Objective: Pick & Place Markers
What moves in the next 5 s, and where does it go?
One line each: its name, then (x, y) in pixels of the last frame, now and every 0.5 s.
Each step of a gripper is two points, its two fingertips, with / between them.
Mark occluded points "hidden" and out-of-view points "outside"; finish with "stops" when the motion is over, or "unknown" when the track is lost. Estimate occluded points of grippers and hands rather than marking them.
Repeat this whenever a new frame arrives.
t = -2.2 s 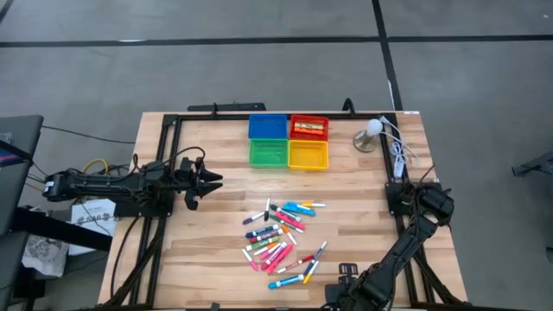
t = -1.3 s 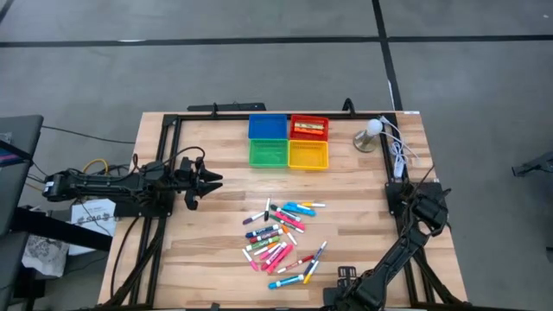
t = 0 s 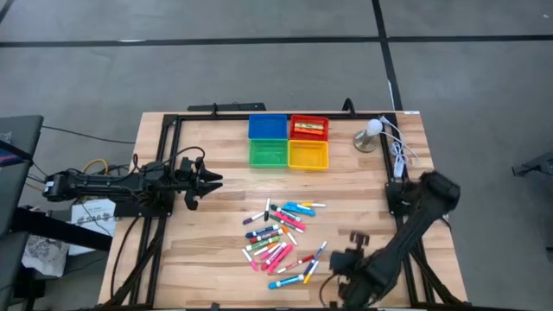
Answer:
blue highlighter: hidden (325, 211) (319, 214) (302, 201) (304, 162) hidden (311, 120) (309, 127) (309, 128) (309, 129) (308, 134)
robot's right gripper: (342, 258)/(343, 255) (324, 213)/(325, 209) (319, 219)/(317, 215) (303, 203)/(301, 200) (308, 149)/(308, 146) (308, 122)/(308, 120) (308, 126)/(308, 124) (307, 130)/(307, 128) stops

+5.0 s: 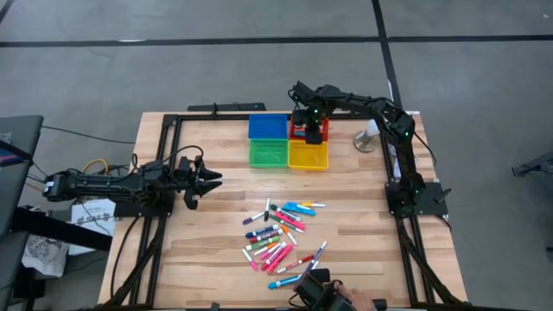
robot's right gripper: (308, 134)/(307, 128) (304, 124)/(304, 114) (306, 149)/(305, 141) (320, 187)/(318, 180) (326, 210)/(326, 203) (313, 225)/(313, 218) (306, 219)/(307, 213) (301, 218)/(301, 212) stops

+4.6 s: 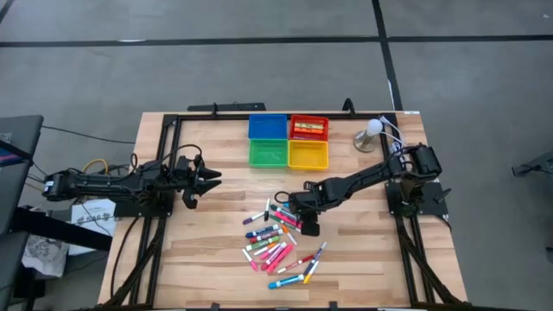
blue highlighter: (299, 210) (299, 210) (299, 210) (298, 211) (297, 213) (299, 209) (294, 205) (299, 206) (297, 194) (302, 149) (309, 124)
robot's right gripper: (302, 217)/(302, 210) (302, 217)/(302, 211) (302, 219)/(302, 213) (306, 221)/(306, 215) (308, 219)/(308, 215) (308, 215)/(309, 212) (302, 210)/(302, 208) (305, 214)/(302, 213) (293, 211)/(291, 209) (313, 152)/(314, 150) (320, 119)/(321, 116)

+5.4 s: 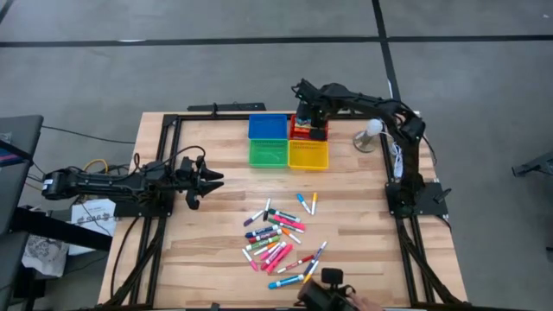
blue highlighter: (311, 123) (308, 130) (308, 136) stops
robot's left gripper: (225, 177)/(224, 183) (225, 176)/(224, 183) (225, 176)/(224, 182) (224, 175)/(223, 182) (221, 174)/(219, 181) (217, 169)/(214, 176) (254, 195)/(249, 203) (270, 228)/(265, 235) (275, 243)/(271, 250) (295, 260)/(296, 266) (307, 263)/(310, 267)
robot's right gripper: (316, 125)/(316, 122) (314, 133)/(314, 131) (314, 135)/(314, 130) (311, 130)/(311, 126) (307, 131)/(307, 128) (314, 152)/(314, 149) (325, 167)/(326, 165) (331, 173)/(331, 170) stops

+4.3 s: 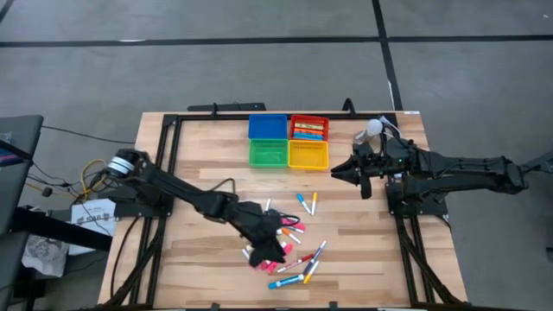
pink highlighter: (280, 258) (280, 258) (280, 258) (280, 258) (280, 258) (280, 258) (280, 258) (280, 258) (281, 260) (294, 273) (291, 269)
blue dry-erase marker: (286, 282) (286, 282) (286, 282) (286, 282) (286, 282) (286, 282) (286, 282) (286, 282) (286, 282) (292, 292) (292, 295)
thin marker with red cap: (296, 263) (296, 263) (296, 263) (296, 263) (296, 263) (296, 263) (296, 263) (296, 263) (296, 263) (303, 272) (304, 273)
robot's left gripper: (286, 256)/(285, 262) (305, 268)/(307, 272) (315, 252)/(318, 255) (311, 240)/(314, 245) (307, 247)/(312, 253) (295, 261)/(301, 266) (290, 259)/(296, 263) (284, 256)/(291, 260) (283, 255)/(289, 259) (282, 255)/(288, 259) (285, 249)/(291, 254)

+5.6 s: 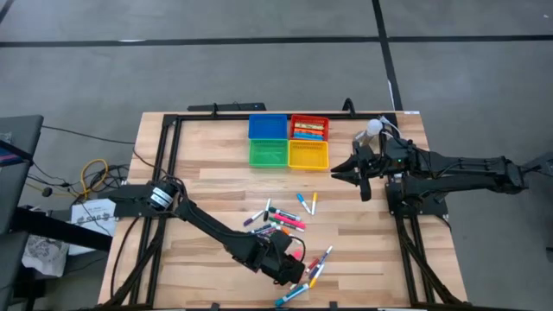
robot's left gripper: (288, 258)/(294, 262) (288, 258)/(294, 263) (289, 262)/(295, 267) (286, 263)/(293, 268) (277, 258)/(284, 262) (278, 257)/(285, 261) (281, 255)/(288, 259) (284, 257)/(290, 261) (280, 269)/(285, 272) (279, 268)/(283, 270) (279, 264)/(283, 266)

